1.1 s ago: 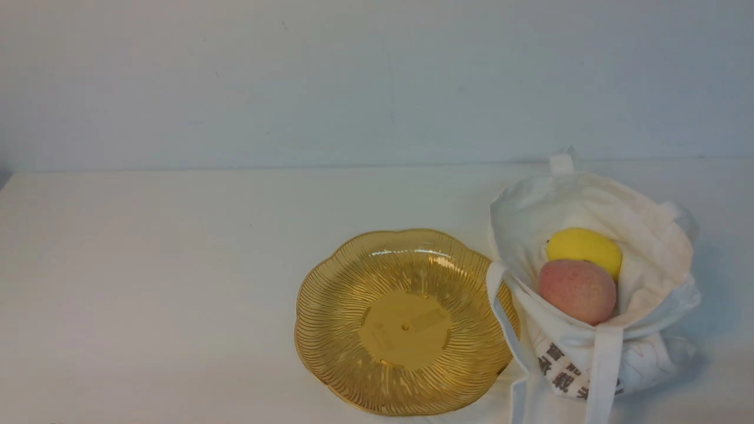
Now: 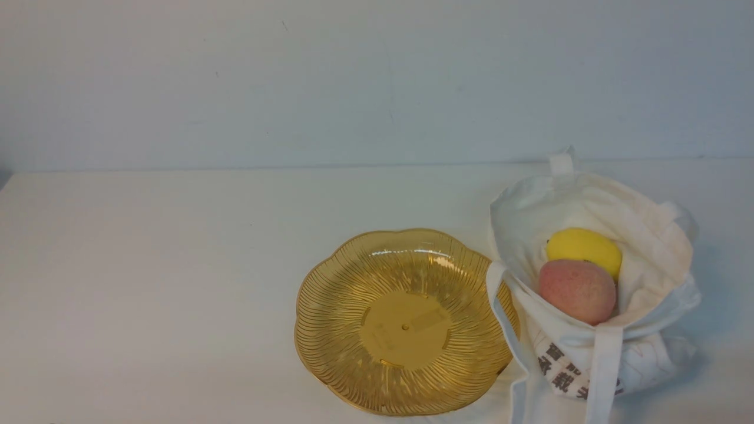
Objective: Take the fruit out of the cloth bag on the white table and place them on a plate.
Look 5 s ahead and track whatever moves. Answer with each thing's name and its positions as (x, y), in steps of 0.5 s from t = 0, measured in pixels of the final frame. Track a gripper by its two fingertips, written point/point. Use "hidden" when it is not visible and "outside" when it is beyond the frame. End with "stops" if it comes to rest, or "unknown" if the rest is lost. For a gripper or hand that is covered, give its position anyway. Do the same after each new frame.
pink peach: (577, 292) (577, 292) (577, 292) (577, 292) (577, 292) (577, 292) (577, 293) (583, 267) (602, 184) (436, 262) (416, 298)
robot's right gripper: outside outside outside outside (742, 295)/(745, 295) (589, 242)/(638, 239) (553, 277)/(611, 275) (555, 280)/(605, 280) (585, 181)/(641, 176) (409, 251)/(456, 237) (399, 276)/(451, 261)

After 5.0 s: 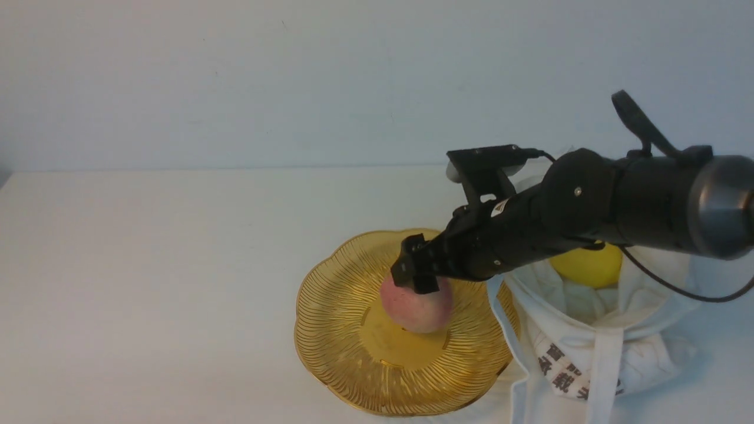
pink peach: (416, 300) (398, 306) (402, 303) (397, 305) stops
robot's right gripper: (398, 276)/(451, 261) (422, 228)/(471, 206) (746, 219)/(749, 217) outside outside outside outside outside stops

